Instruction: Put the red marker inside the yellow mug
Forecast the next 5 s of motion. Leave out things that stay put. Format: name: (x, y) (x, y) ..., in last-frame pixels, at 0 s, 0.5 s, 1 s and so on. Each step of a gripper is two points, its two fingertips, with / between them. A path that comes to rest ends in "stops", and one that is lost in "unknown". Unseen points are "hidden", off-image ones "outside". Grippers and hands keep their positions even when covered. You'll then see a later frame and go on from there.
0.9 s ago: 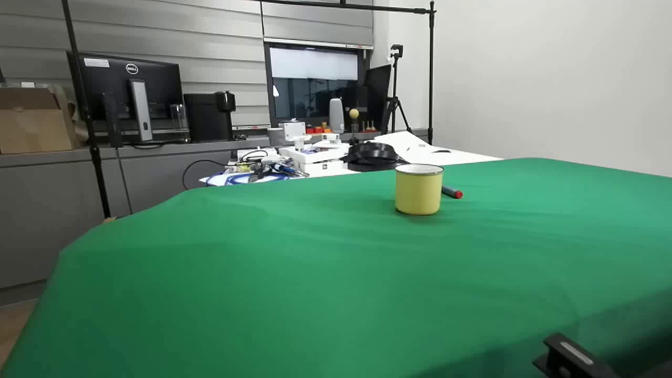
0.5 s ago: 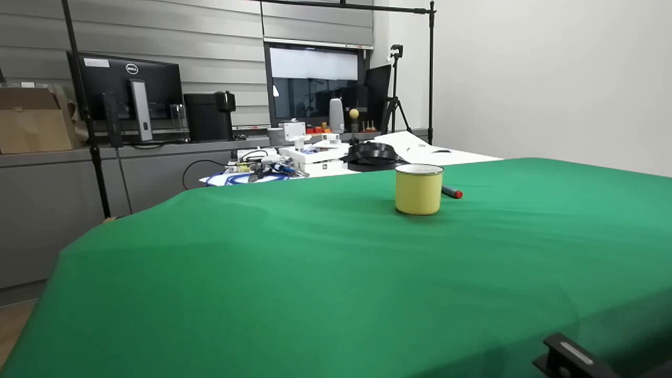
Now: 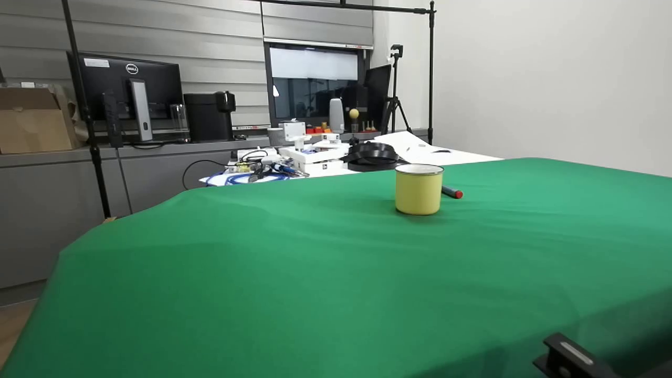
black robot gripper: outside (573, 14)/(595, 27) (508, 76)/(534, 77) (468, 103)/(501, 100) (462, 104)/(497, 102) (443, 123)/(477, 121) (436, 147)/(470, 146) (433, 171)/(466, 171) (433, 191)/(462, 192) (439, 185)/(452, 185) (440, 178)/(450, 178)

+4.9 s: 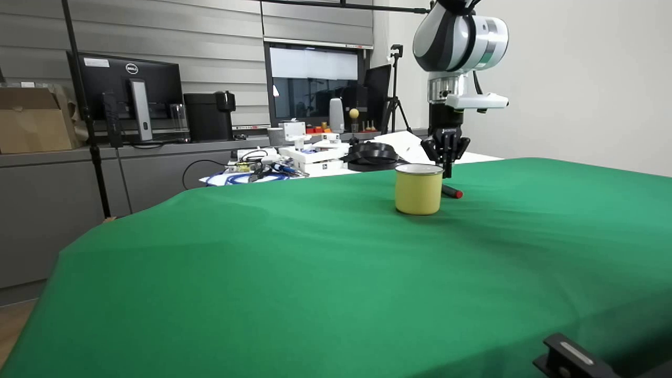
red marker: (445, 190) (445, 190) (445, 190) (444, 184) (443, 177) (465, 165) (483, 151) (479, 138) (474, 124) (467, 118) (451, 142)
black robot gripper: (442, 177)/(447, 177) (436, 180)/(458, 180) (438, 194)/(460, 194) (440, 187)/(455, 187) (443, 181)/(449, 181) (468, 164)/(475, 163) (490, 148)/(496, 146) (486, 131)/(493, 129) (482, 114)/(489, 112) (476, 104)/(484, 102) (459, 120)/(473, 120)

